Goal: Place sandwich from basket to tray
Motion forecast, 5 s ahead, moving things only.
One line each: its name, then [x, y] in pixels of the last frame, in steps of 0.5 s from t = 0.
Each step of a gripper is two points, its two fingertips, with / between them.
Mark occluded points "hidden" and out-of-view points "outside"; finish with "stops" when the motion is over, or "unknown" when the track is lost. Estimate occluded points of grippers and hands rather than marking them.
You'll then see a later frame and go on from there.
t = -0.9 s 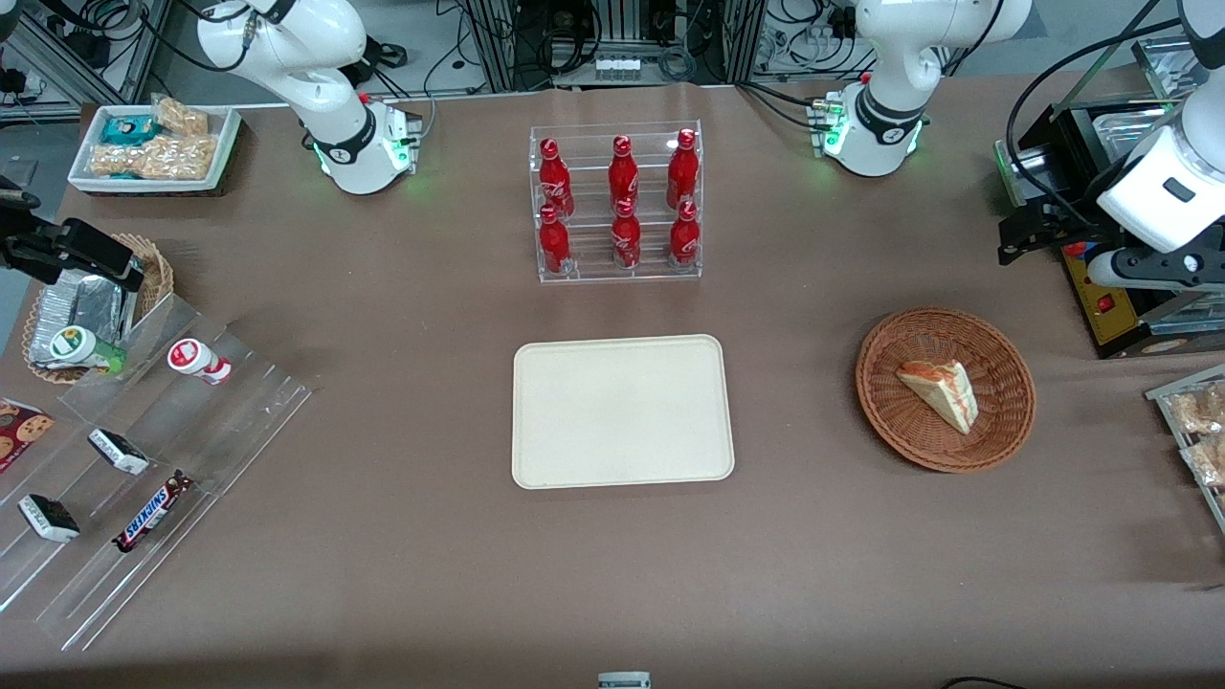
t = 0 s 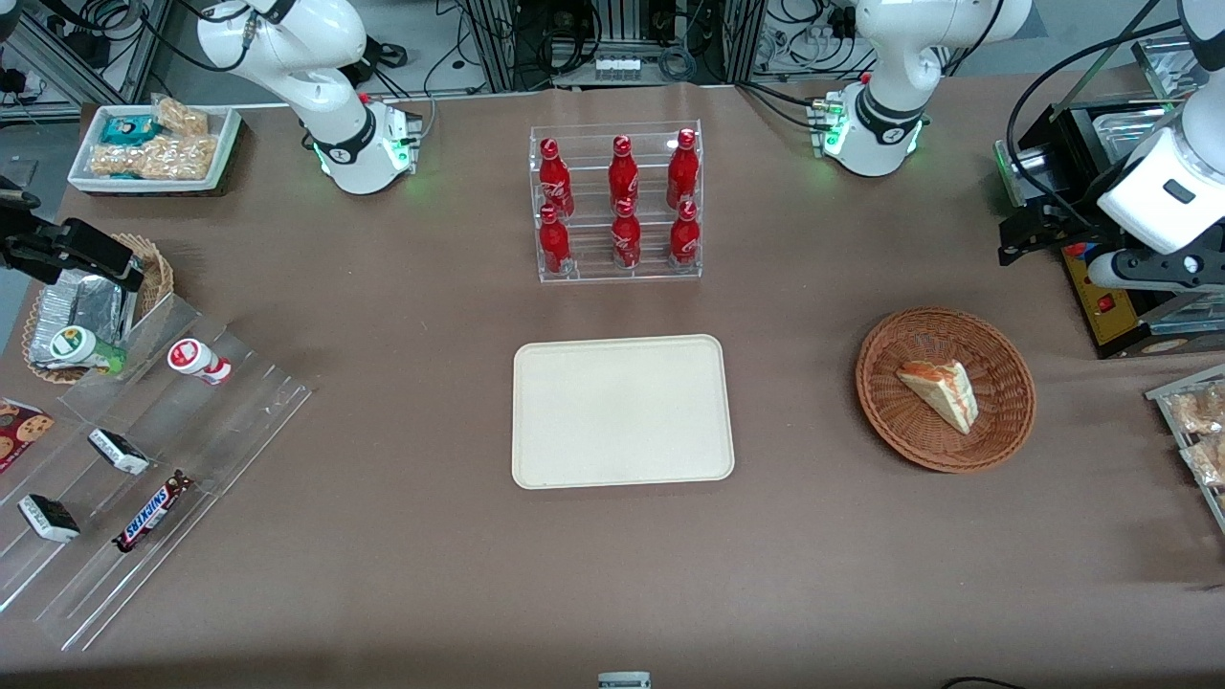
triangular sandwich: [940, 392] [940, 392] [940, 392] [940, 392] [940, 392] [940, 392] [940, 392] [860, 402] [778, 413] [681, 405] [632, 399]
gripper: [1004, 259]/[1083, 262] [1004, 280]/[1078, 280] [982, 329]/[1045, 325] [965, 360]/[1017, 343] [948, 395]/[983, 358] [939, 400]/[964, 358] [939, 389]/[949, 370] [910, 393]/[919, 381] [786, 394]/[793, 390] [669, 389]/[676, 387] [627, 380]/[634, 378]

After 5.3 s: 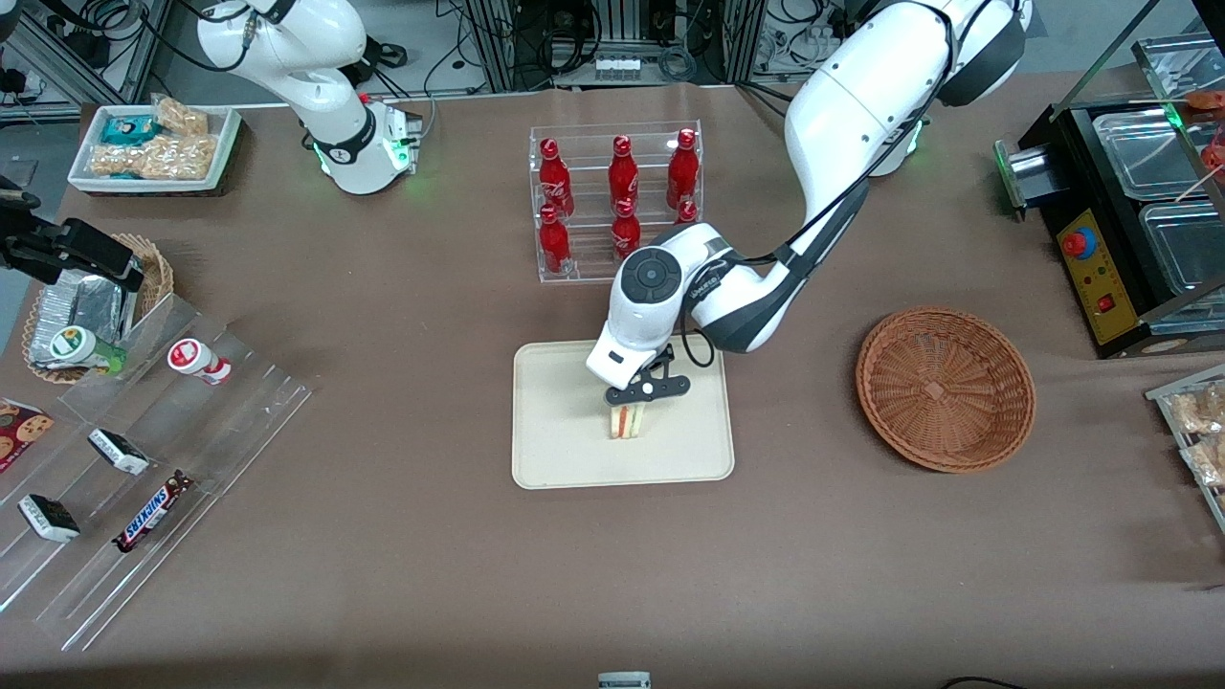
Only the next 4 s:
gripper: [624, 378]/[633, 376] [607, 388]/[650, 379] [655, 380]/[713, 363] [758, 404]/[815, 382] [832, 377]/[894, 358] [937, 321]/[1009, 316] [1016, 297]/[1096, 300] [1041, 281]/[1122, 285] [1016, 277]/[1098, 285]

